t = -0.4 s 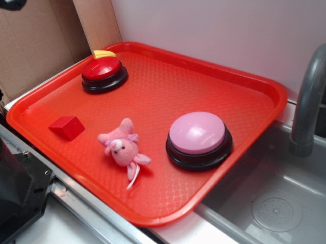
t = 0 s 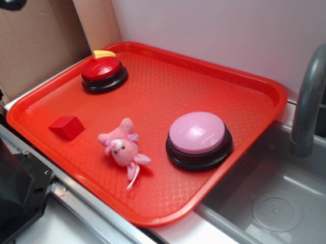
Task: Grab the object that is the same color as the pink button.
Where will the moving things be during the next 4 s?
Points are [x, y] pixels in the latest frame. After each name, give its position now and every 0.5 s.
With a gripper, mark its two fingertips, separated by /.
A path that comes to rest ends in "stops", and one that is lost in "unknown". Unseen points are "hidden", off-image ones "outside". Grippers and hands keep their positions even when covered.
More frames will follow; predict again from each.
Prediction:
pink plush bunny: [123, 148] [123, 148] [123, 148] [123, 148] [124, 147] [127, 143] [122, 111] [114, 72] [109, 49]
robot's right gripper: outside/[19, 12] [19, 33]/[52, 32] [54, 88]/[100, 77] [88, 133]/[129, 111] [107, 152]/[147, 133] [116, 155]/[151, 136] [114, 138]/[140, 127] [109, 76]/[135, 75] [111, 37]/[131, 42]

